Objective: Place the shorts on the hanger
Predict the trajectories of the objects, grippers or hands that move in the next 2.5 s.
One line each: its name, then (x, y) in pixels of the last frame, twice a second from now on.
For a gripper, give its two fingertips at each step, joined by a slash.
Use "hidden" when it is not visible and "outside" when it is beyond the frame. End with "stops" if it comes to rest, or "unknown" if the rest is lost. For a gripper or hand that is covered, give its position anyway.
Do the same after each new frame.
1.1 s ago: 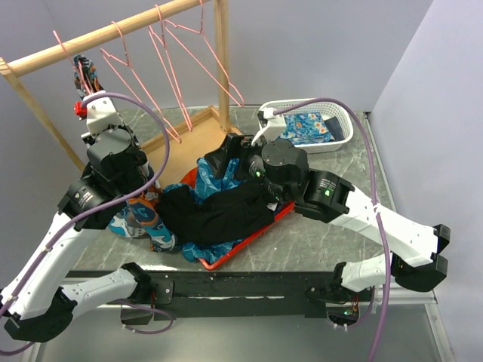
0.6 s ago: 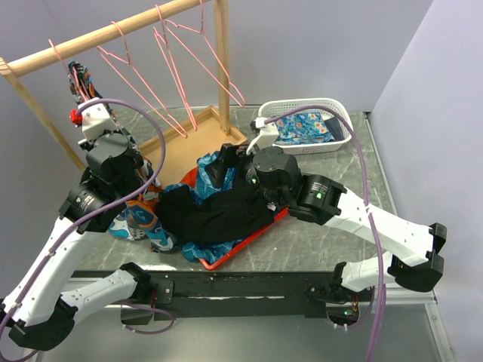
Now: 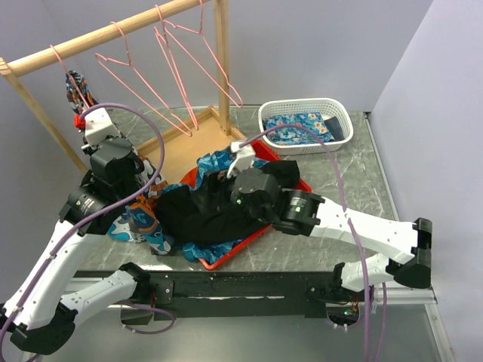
robot's left gripper: (106, 143)/(115, 139) (95, 150)/(125, 139) (84, 144)/(121, 132) (103, 141)/(139, 133) (156, 153)/(184, 152) (205, 194)/(231, 199)
robot's right gripper: (192, 194)/(218, 185) (173, 218)/(197, 204) (157, 245)/(177, 229) (124, 254)/(140, 236) (177, 246)/(197, 229) (244, 212)/(267, 212)

